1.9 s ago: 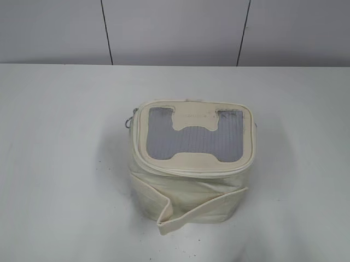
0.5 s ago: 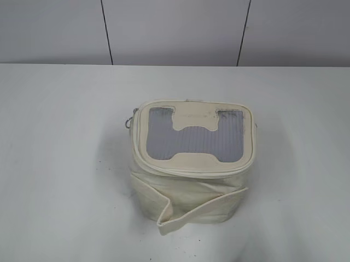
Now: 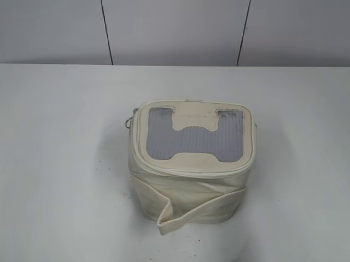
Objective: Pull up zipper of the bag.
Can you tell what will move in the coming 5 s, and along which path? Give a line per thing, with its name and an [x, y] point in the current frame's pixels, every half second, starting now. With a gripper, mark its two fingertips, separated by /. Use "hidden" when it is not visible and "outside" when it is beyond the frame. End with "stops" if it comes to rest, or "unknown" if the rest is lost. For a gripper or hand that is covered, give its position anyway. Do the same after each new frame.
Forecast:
robot's left gripper: outside outside [40, 95]/[48, 97] [83, 104]/[90, 107] [89, 104]/[97, 108] [95, 107]/[104, 112] [95, 108]/[105, 117] [99, 100]/[109, 117] [113, 95]/[121, 115] [122, 100]/[129, 121] [129, 117]/[129, 117]
robot's right gripper: outside outside [226, 60]/[236, 47] [163, 71]/[170, 62] [163, 91]/[171, 82] [158, 107]/[165, 99] [158, 108]/[159, 107] stops

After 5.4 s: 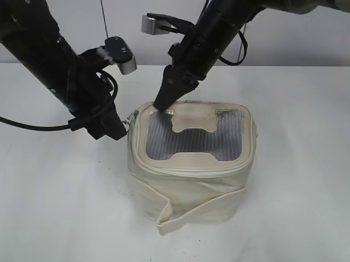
metal ring zipper pull: [129, 121] [126, 131] [132, 144] [170, 164] [207, 184] [207, 192] [200, 197] [203, 196] stops
robot's left gripper: [121, 133]/[121, 133] [114, 139]/[114, 139] [112, 160]/[112, 160] [155, 204]/[155, 204] [213, 205]/[213, 205] [199, 198]/[207, 209] [149, 121]/[164, 142] [153, 71]/[167, 87] [200, 73]/[214, 87] [218, 100]/[232, 112] [221, 119]/[225, 123]
robot's right gripper: [160, 108]/[161, 107] [161, 109]/[162, 108] [161, 108]/[163, 108] [162, 109]/[163, 108] [161, 108]/[162, 108] [159, 109]/[165, 107] [176, 91]/[188, 86] [242, 47]/[257, 45] [283, 77]/[298, 76] [281, 97]/[297, 97] [280, 96]/[295, 96]

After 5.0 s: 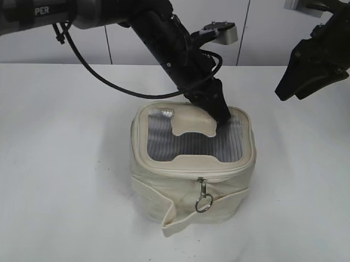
cream fabric bag: [193, 163] [193, 164] [192, 164] [192, 164] [192, 164] [193, 164] [193, 164] [191, 165] stops
metal ring zipper pull: [204, 197] [204, 197] [205, 198] [205, 198] [205, 198] [205, 198] [204, 199] [200, 199] [190, 202] [198, 201] [201, 198]
metal ring zipper pull: hidden hidden hidden hidden hidden [260, 151] [262, 166] [260, 190] [236, 197] [225, 195] [221, 184]
robot's right gripper: [280, 96]/[295, 96] [298, 133]/[315, 129] [267, 152]/[279, 141] [253, 158]/[264, 147] [244, 147]/[244, 146] [259, 155]/[259, 155] [271, 166]/[272, 166] [270, 202]/[270, 202] [223, 228]/[223, 227] [229, 204]/[229, 203] [225, 197]/[225, 197]

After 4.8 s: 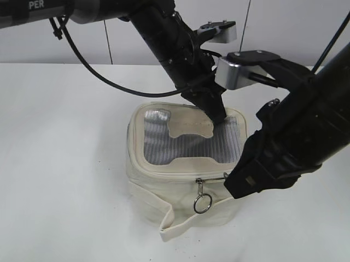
metal ring zipper pull: [202, 198] [197, 198] [189, 199] [196, 198] stops
metal ring zipper pull: [230, 179] [203, 195] hidden [205, 203] [206, 200] stops
robot's left gripper: [218, 117]/[220, 118] [218, 117]/[220, 118] [218, 119]/[219, 119] [212, 102]/[223, 108] [164, 46]/[178, 53] outside outside outside stops
robot's right gripper: [231, 192]/[232, 192] [196, 208]/[196, 208] [173, 206]/[174, 205] [203, 175]/[236, 155] [283, 117]/[319, 111] [349, 110]/outside outside outside stops

